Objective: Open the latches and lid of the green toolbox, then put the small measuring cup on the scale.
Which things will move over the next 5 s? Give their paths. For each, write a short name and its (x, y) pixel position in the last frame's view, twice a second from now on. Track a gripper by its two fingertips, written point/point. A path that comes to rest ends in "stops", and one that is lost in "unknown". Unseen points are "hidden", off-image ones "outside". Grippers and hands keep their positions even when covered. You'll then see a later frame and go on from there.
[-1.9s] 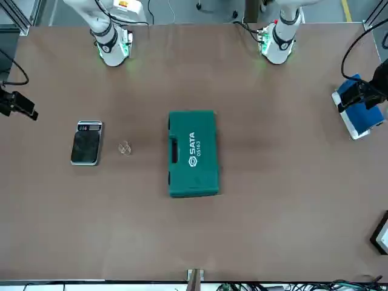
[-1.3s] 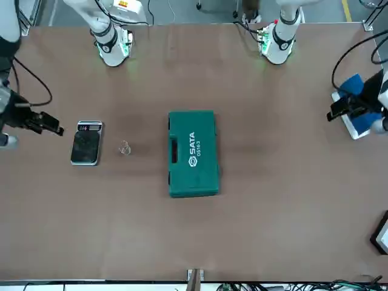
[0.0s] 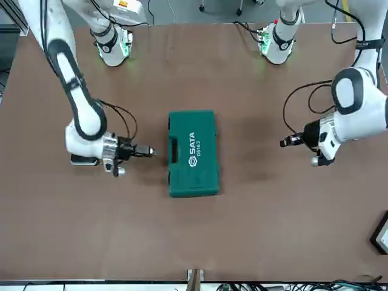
green toolbox: (193, 154) (193, 154) (193, 154) (193, 154) (193, 154) (194, 154) (196, 153) (198, 152) (199, 150) stops
left gripper: (156, 154)/(156, 151) (165, 153)/(165, 150) (170, 153)/(170, 150) (172, 154)/(172, 151) (173, 154)/(173, 151) (174, 154)/(174, 151) (176, 152)/(176, 149) (182, 148)/(182, 144) (194, 136)/(194, 133) (206, 125)/(206, 121) (216, 117)/(216, 113)
right gripper: (281, 147)/(280, 142) (270, 146)/(269, 141) (259, 145)/(258, 141) (253, 147)/(253, 142) (252, 148)/(251, 144) (250, 149)/(249, 145) (249, 150)/(248, 145) (247, 151)/(247, 146) (247, 152)/(247, 147) (247, 151)/(247, 147) (244, 150)/(243, 146)

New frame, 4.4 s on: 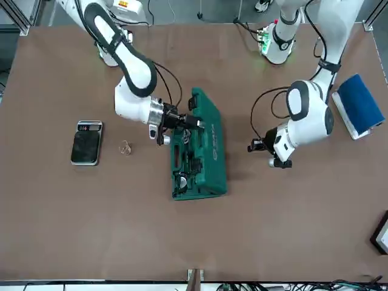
green toolbox: (200, 149) (201, 149) (202, 150) (208, 150) (215, 150) (218, 150) stops
left gripper: (204, 127)/(204, 123) (214, 118)/(214, 115) (224, 110)/(224, 106) (210, 123)/(210, 118) (196, 137)/(197, 130) (165, 152)/(165, 146) (110, 146)/(111, 140) (64, 123)/(66, 116) (74, 118)/(75, 111) (97, 127)/(99, 118) (115, 141)/(117, 132)
right gripper: (248, 152)/(247, 147) (244, 151)/(244, 146) (241, 150)/(240, 145) (247, 149)/(247, 144) (254, 149)/(253, 144) (259, 154)/(259, 149) (259, 156)/(258, 151) (261, 155)/(260, 150) (263, 155)/(263, 150) stops

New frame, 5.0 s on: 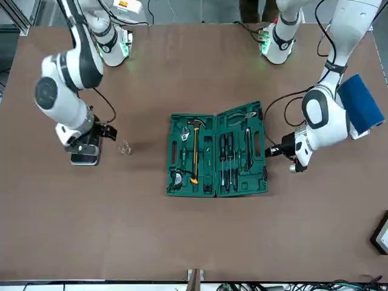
small clear measuring cup: (124, 148) (124, 148) (124, 148) (124, 148) (124, 148) (124, 148) (124, 148) (124, 149) (124, 150) (123, 150) (105, 146)
left gripper: (115, 141)/(117, 132) (127, 145)/(131, 138) (127, 149)/(133, 142) (127, 152)/(135, 145) (127, 152)/(135, 146) (127, 152)/(133, 146) (126, 152)/(132, 146) (125, 152)/(132, 147) (124, 154)/(130, 148) (124, 153)/(130, 148) (107, 150)/(113, 144)
right gripper: (265, 155)/(264, 150) (265, 155)/(264, 150) (264, 156)/(263, 151) (263, 157)/(262, 152) (261, 157)/(261, 152) (260, 158)/(260, 153) (259, 159)/(259, 154) (267, 158)/(266, 153) (295, 148)/(293, 143) (321, 139)/(319, 133) (327, 113)/(325, 107)

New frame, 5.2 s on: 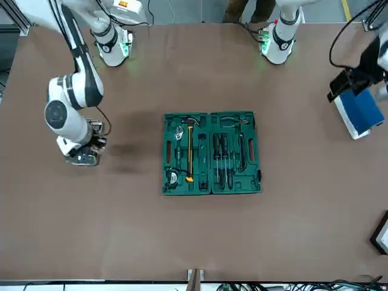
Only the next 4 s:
small clear measuring cup: (98, 145) (82, 145) (82, 144) (82, 145) (83, 146) stops
left gripper: (100, 149)/(106, 143) (82, 149)/(87, 142) (82, 148)/(87, 142) (82, 149)/(88, 142) (81, 150)/(88, 142) (80, 150)/(87, 142) (76, 151)/(81, 142) (72, 151)/(76, 142) (69, 151)/(71, 142)

